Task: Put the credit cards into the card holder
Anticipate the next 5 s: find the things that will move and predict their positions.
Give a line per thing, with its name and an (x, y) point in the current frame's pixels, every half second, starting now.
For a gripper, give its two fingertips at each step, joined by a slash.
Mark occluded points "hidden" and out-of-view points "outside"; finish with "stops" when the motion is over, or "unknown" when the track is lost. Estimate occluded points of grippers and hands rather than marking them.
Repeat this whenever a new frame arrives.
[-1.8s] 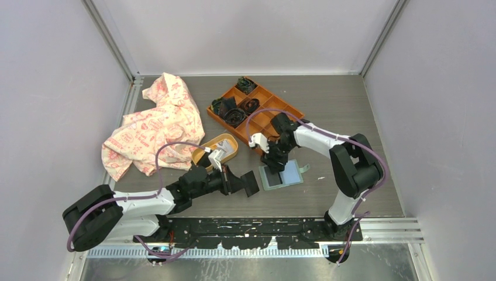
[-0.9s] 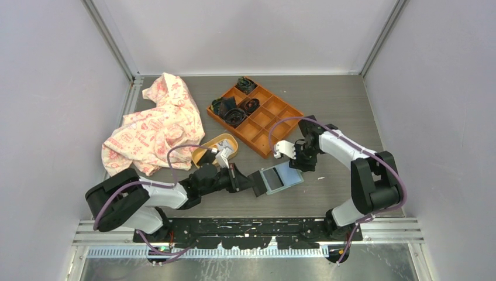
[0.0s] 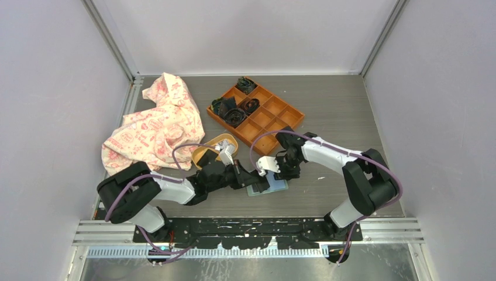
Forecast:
robot's right gripper: (287, 179)/(285, 171) (286, 177)/(284, 168) (288, 177)/(285, 168) (288, 177)/(286, 168) (288, 177)/(286, 168) (288, 177)/(285, 169) (287, 178)/(285, 169) (287, 178)/(284, 169) (286, 172)/(283, 160) (262, 191)/(262, 191) (256, 185)/(256, 185)

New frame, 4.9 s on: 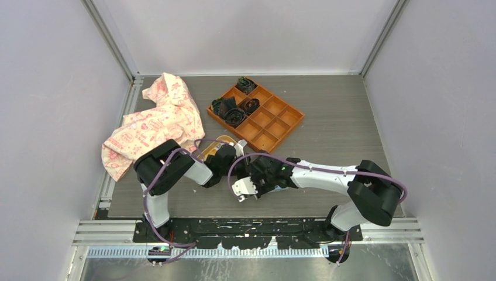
robot's left gripper: (265, 178)/(266, 178) (265, 178)/(266, 178) (265, 178)/(267, 177) (261, 179)/(264, 177) (247, 164)/(250, 165) (215, 168)/(228, 173) (216, 174)/(227, 178) (221, 180)/(230, 183) (236, 188)/(241, 190) (245, 188)/(249, 190) (258, 184)/(259, 184)
robot's right gripper: (256, 187)/(256, 187) (259, 183)/(259, 183) (267, 181)/(267, 181) (274, 179)/(274, 179) (276, 170)/(276, 162) (278, 173)/(282, 168) (277, 173)/(282, 169) (277, 174)/(282, 170) (274, 175)/(278, 173) (270, 175)/(274, 174) (269, 175)/(271, 175)

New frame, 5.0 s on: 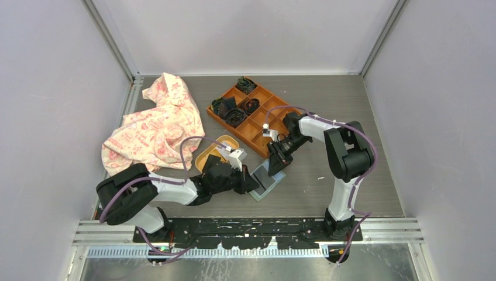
robot's left gripper: (258, 184)/(259, 184) (257, 183)/(257, 183) (261, 180)/(262, 181) (259, 182)/(259, 182) (261, 182)/(261, 182) (264, 179)/(265, 179) (253, 178)/(255, 179) (227, 175)/(232, 177) (215, 179)/(225, 182) (201, 168)/(214, 167) (196, 174)/(205, 170)
robot's right gripper: (269, 175)/(271, 175) (268, 175)/(270, 174) (267, 175)/(270, 175) (267, 175)/(269, 174) (267, 174)/(269, 174) (267, 175)/(270, 174) (270, 171)/(270, 171) (263, 181)/(265, 177) (258, 184)/(260, 179) (230, 148)/(235, 132) (211, 157)/(219, 147)

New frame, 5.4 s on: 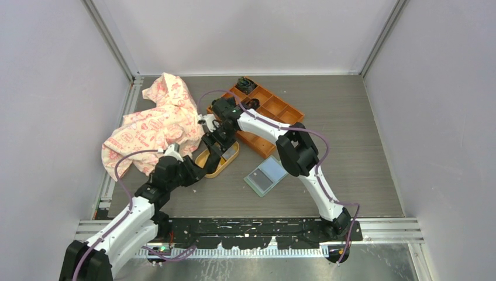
black credit card: (212, 164) (211, 164) (209, 163) (208, 162) (208, 160) (211, 149) (216, 145) (219, 155) (219, 155) (234, 148) (263, 184)
robot's left gripper: (200, 174)/(206, 171) (202, 173)/(206, 172) (202, 173)/(205, 172) (202, 172)/(205, 171) (204, 172)/(207, 171) (200, 169)/(206, 166) (201, 173)/(208, 170) (202, 175)/(210, 172) (203, 174)/(211, 172) (211, 166)/(217, 171) (232, 181)/(235, 194)
robot's right gripper: (213, 162)/(221, 153) (212, 165)/(218, 160) (215, 162)/(218, 160) (208, 159)/(211, 159) (207, 167)/(209, 166) (214, 152)/(214, 152) (220, 147)/(220, 147) (221, 154)/(223, 153) (222, 154)/(222, 154) (240, 144)/(240, 144) (269, 182)/(269, 182)

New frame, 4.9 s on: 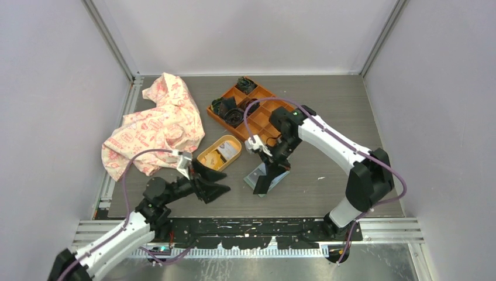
pale green card holder: (267, 176) (267, 176) (267, 176) (267, 176) (267, 176) (267, 176) (267, 176) (267, 176) (267, 176) (268, 177) (272, 187)
black credit card: (263, 184) (267, 188) (266, 188) (260, 183) (259, 173) (257, 167) (259, 164) (272, 159) (284, 157) (285, 158) (285, 161)
robot's left gripper: (227, 175)/(230, 186) (255, 191)/(259, 209) (266, 190)/(266, 191) (259, 185)/(259, 186) (259, 175)/(260, 175) (257, 169)/(257, 169) (255, 167)/(258, 169) (241, 166)/(253, 170) (252, 162)/(253, 162) (261, 164)/(262, 164) (271, 172)/(272, 173)
robot's right gripper: (267, 180)/(267, 180) (272, 184)/(272, 184) (272, 184)/(272, 184) (271, 183)/(265, 167) (264, 163)/(264, 151) (257, 156)/(258, 152) (256, 155)/(256, 155) (272, 147)/(272, 147) (284, 147)/(284, 147) stops

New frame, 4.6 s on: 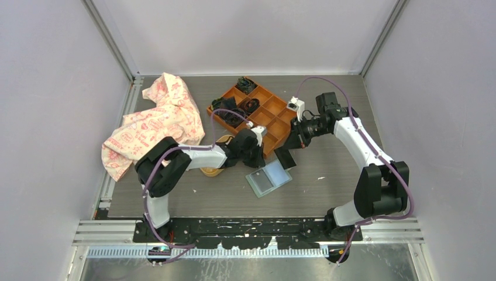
pale green card holder: (269, 178) (272, 188) (272, 188) (272, 188) (272, 188) (272, 188) (272, 188) (275, 189) (277, 188) (279, 188) (281, 186)
black credit card: (285, 158) (284, 163) (278, 170) (279, 180) (277, 182) stops
robot's left gripper: (264, 165)/(265, 165) (267, 172)/(269, 173) (248, 170)/(253, 173) (248, 190)/(254, 194) (244, 192)/(251, 196) (247, 194)/(254, 196) (251, 193)/(257, 194) (254, 192)/(260, 193) (257, 192)/(262, 192) (259, 191)/(264, 192) (261, 191)/(266, 191)
robot's right gripper: (283, 147)/(283, 147) (284, 154)/(284, 154) (282, 158)/(282, 158) (283, 170)/(283, 170) (281, 172)/(281, 172) (281, 172)/(281, 172) (280, 175)/(280, 175) (280, 177)/(280, 177) (279, 178)/(279, 178) (277, 178)/(277, 178) (273, 175)/(274, 176)

